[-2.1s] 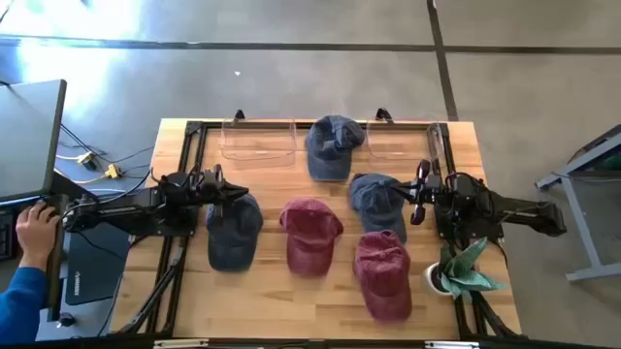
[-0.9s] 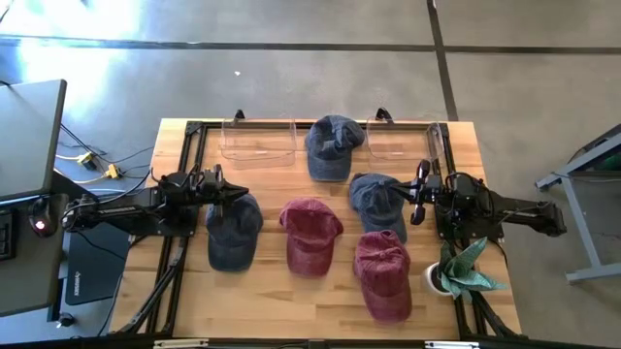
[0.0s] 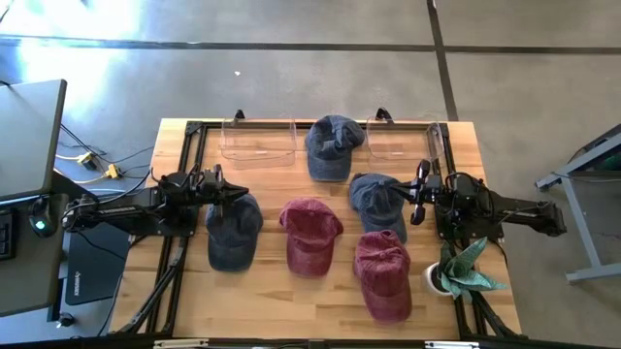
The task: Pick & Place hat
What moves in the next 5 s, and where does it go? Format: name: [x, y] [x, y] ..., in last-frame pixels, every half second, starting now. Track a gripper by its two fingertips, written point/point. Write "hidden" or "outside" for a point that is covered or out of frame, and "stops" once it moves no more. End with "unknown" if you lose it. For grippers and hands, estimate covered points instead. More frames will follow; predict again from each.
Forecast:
maroon baseball cap: [310, 236] [310, 236] [310, 236] [310, 236] [313, 233] [317, 198] [322, 219] [325, 254] [322, 254] [314, 245] [315, 250]
robot's left gripper: [248, 192]/[248, 192] [244, 196]/[244, 196] [273, 205]/[273, 207] [314, 213]/[311, 227] [314, 197]/[313, 211] [318, 193]/[318, 195] [320, 235]/[320, 236] [314, 277]/[311, 286] [305, 257]/[305, 268] [278, 225]/[280, 231] [314, 263]/[314, 265]

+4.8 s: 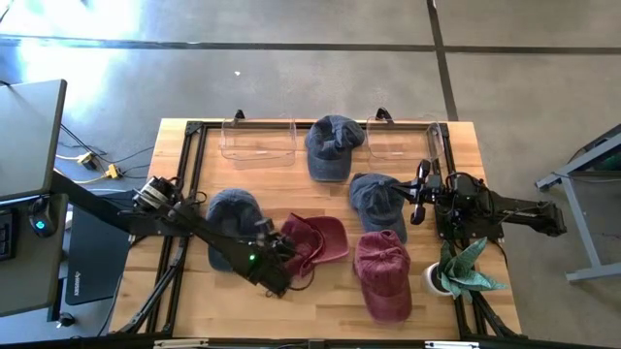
maroon baseball cap: [312, 243] [319, 260] [324, 268] [317, 241] [311, 223] [312, 220] [314, 216] [316, 211] [311, 205] stops
robot's left gripper: [289, 238]/[291, 244] [318, 269]/[318, 269] [316, 288]/[316, 289] [318, 244]/[318, 245] [314, 245]/[314, 245] [297, 247]/[297, 247] [301, 253]/[301, 253] [311, 249]/[311, 249] [291, 224]/[291, 224] [307, 245]/[307, 245] [319, 230]/[321, 246]
robot's right gripper: [391, 186]/[391, 186] [391, 186]/[391, 186] [393, 182]/[393, 182] [386, 200]/[386, 200] [346, 220]/[346, 220] [323, 239]/[323, 239] [333, 210]/[333, 210] [330, 230]/[330, 230] [333, 229]/[333, 229] [333, 232]/[333, 231] [364, 217]/[364, 216]

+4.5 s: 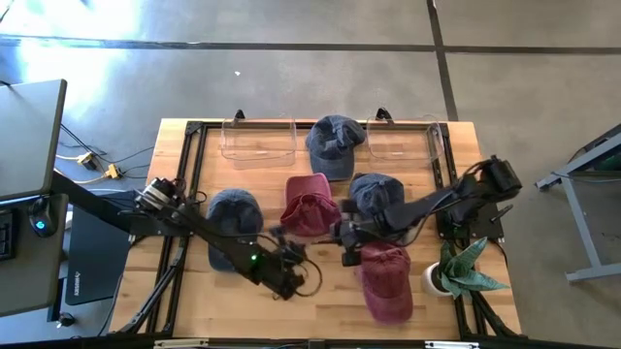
maroon baseball cap: [310, 206] [311, 206] [312, 206] [303, 195] [280, 170] [257, 144] [240, 131] [236, 134] stops
robot's left gripper: [307, 245]/[307, 245] [319, 230]/[321, 246] [316, 228]/[316, 240] [319, 227]/[319, 228] [312, 188]/[313, 188] [264, 125]/[264, 125] [236, 112]/[237, 112] [230, 115]/[232, 116] [218, 108]/[227, 112] [251, 147]/[257, 155] [282, 210]/[284, 220]
robot's right gripper: [333, 232]/[333, 231] [364, 217]/[364, 216] [365, 218]/[365, 218] [362, 224]/[362, 223] [362, 228]/[362, 227] [362, 224]/[362, 224] [361, 224]/[361, 224] [361, 224]/[361, 224] [361, 224]/[361, 224] [361, 222]/[361, 221] [367, 213]/[370, 206]

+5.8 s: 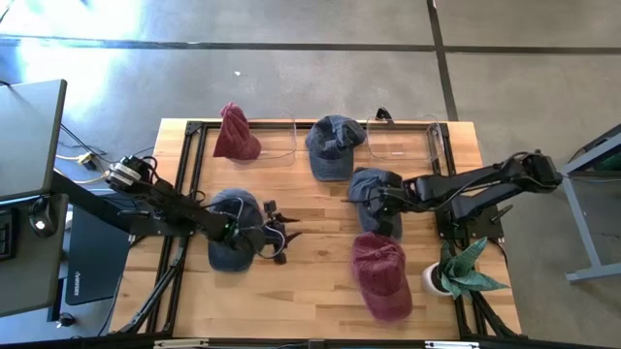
blue denim baseball cap: [376, 202] [376, 202] [375, 203] [334, 171] [312, 205] [302, 239] [300, 235] [299, 219] [295, 217] [302, 222] [311, 229]
robot's left gripper: [301, 223]/[303, 233] [303, 240]/[304, 250] [304, 244]/[304, 255] [287, 226]/[289, 237] [273, 252]/[273, 263] [273, 256]/[273, 268] [298, 260]/[297, 271] [286, 230]/[289, 241] [283, 224]/[286, 233] [288, 229]/[291, 239] [304, 243]/[305, 253]
robot's right gripper: [370, 209]/[372, 201] [388, 187]/[390, 173] [378, 188]/[378, 182] [350, 167]/[351, 163] [318, 246]/[317, 242] [315, 268]/[312, 260] [322, 256]/[322, 244] [332, 234]/[332, 231] [310, 232]/[310, 232] [329, 252]/[329, 252] [327, 234]/[327, 231]

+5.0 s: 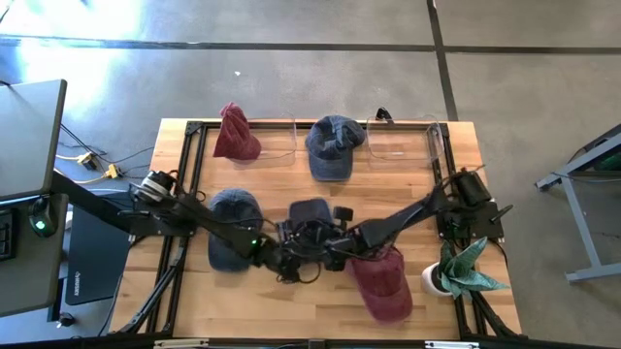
blue denim baseball cap: [311, 229] [319, 214] [319, 213] [316, 229] [315, 239] [317, 240] [318, 240] [318, 239] [318, 236] [321, 222] [323, 222]
robot's left gripper: [304, 243]/[305, 253] [305, 243]/[307, 253] [298, 222]/[301, 232] [294, 224]/[298, 234] [273, 213]/[276, 219] [298, 246]/[298, 246] [289, 235]/[289, 235] [298, 237]/[298, 237] [300, 241]/[300, 241] stops
robot's right gripper: [327, 234]/[327, 231] [335, 219]/[336, 216] [326, 246]/[327, 241] [326, 259]/[325, 258] [323, 242]/[324, 236] [328, 250]/[328, 245] [318, 242]/[318, 238] [311, 230]/[311, 228] [314, 240]/[314, 239] [319, 213]/[319, 212] [342, 220]/[342, 219]

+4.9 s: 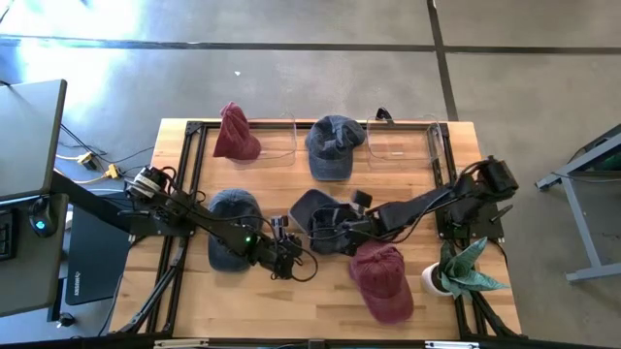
robot's left gripper: [300, 244]/[300, 244] [316, 255]/[316, 255] [334, 241]/[334, 241] [316, 247]/[316, 247] [318, 241]/[318, 241] [332, 232]/[332, 232] [335, 240]/[335, 240] [326, 235]/[326, 235] [318, 247]/[318, 247] [320, 245]/[320, 246] [307, 239]/[307, 239]
robot's right gripper: [341, 221]/[341, 220] [347, 213]/[349, 208] [348, 210]/[352, 199] [342, 200]/[343, 199] [343, 210]/[343, 209] [340, 219]/[341, 218] [338, 222]/[339, 220] [340, 219]/[341, 217] [344, 220]/[347, 211] [338, 216]/[340, 206] [338, 207]/[339, 205]

